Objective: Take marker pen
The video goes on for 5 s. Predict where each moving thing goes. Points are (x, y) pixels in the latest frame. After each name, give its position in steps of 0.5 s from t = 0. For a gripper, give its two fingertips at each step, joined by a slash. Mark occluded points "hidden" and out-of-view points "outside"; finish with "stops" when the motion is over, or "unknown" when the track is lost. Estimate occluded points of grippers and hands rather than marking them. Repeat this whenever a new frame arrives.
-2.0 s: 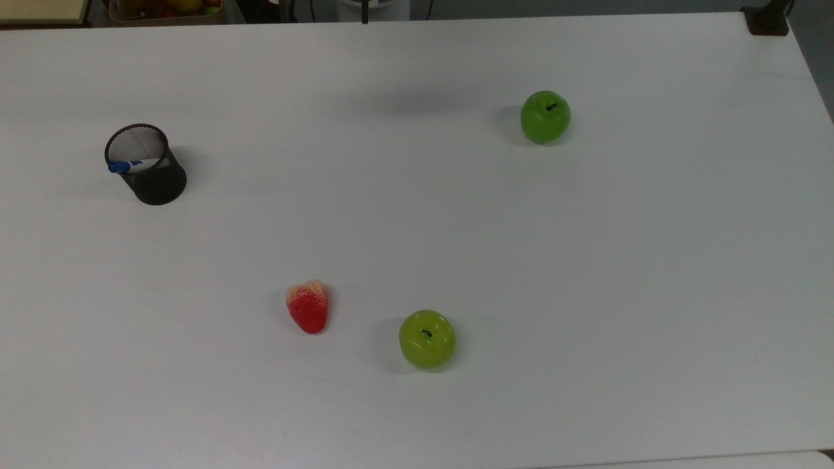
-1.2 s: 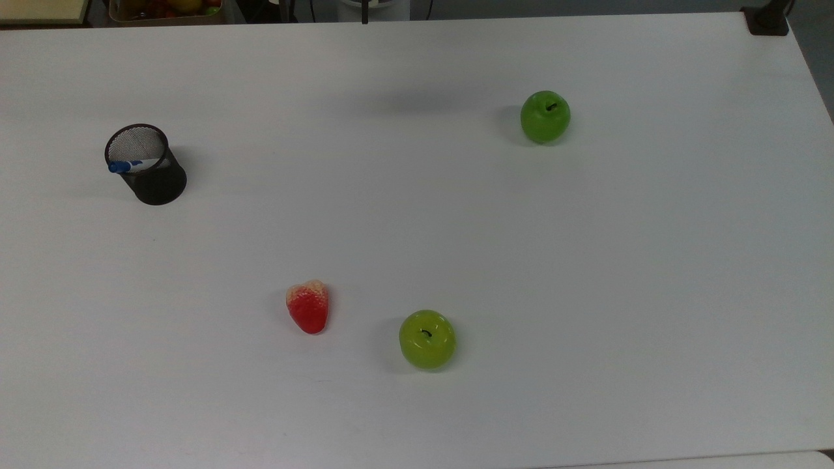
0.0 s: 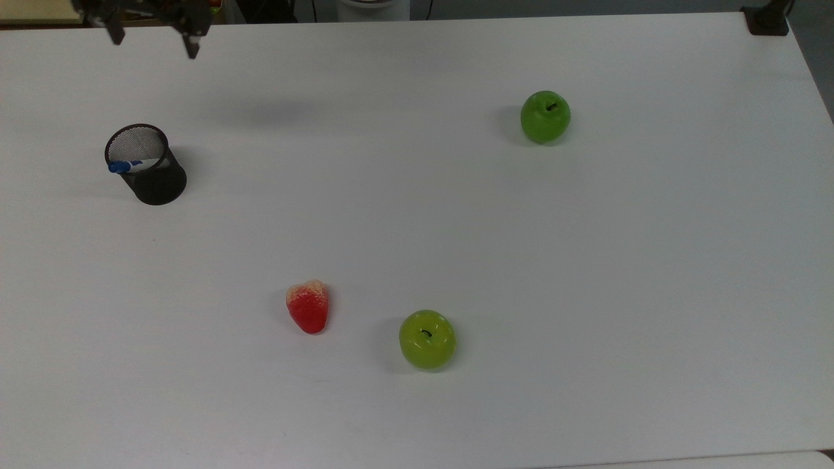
blue and white marker pen: (138, 165) (138, 165) (138, 165) (138, 165) (136, 164) (134, 163) (128, 162) (126, 160) (115, 150) (95, 125) (95, 117)
gripper: (122, 39)/(195, 53) (80, 94)/(147, 111) (79, 135)/(142, 153) (86, 158)/(147, 174) (103, 174)/(139, 184) (105, 176)/(131, 183) (104, 175)/(118, 179) (102, 174)/(113, 177) (90, 165)/(101, 168) (61, 133)/(73, 137) (59, 124)/(72, 128)

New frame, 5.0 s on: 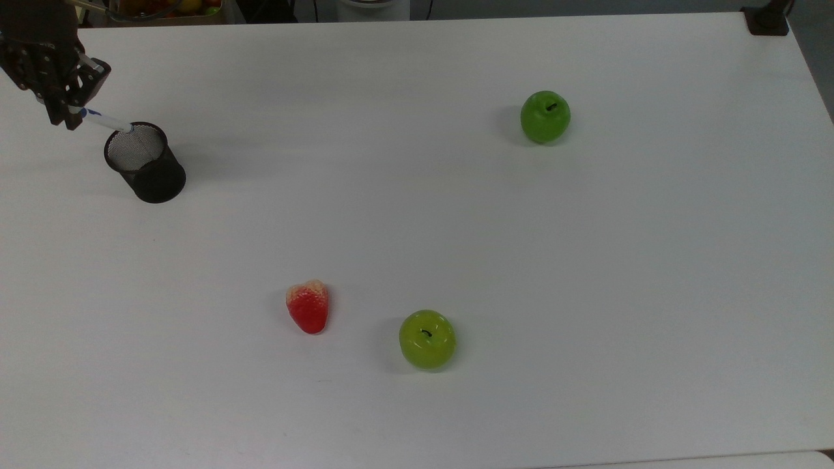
blue and white marker pen: (94, 117) (159, 124) (281, 118) (360, 114) (396, 138) (402, 147) stops
gripper: (59, 124)/(71, 128) (125, 136)/(139, 139) (282, 131)/(295, 133) (361, 124)/(373, 124) (400, 145)/(411, 144) (407, 152)/(417, 152) (407, 155)/(417, 154) (397, 155)/(427, 153) (381, 155)/(438, 151) (372, 150)/(434, 147) (313, 61)/(388, 67)

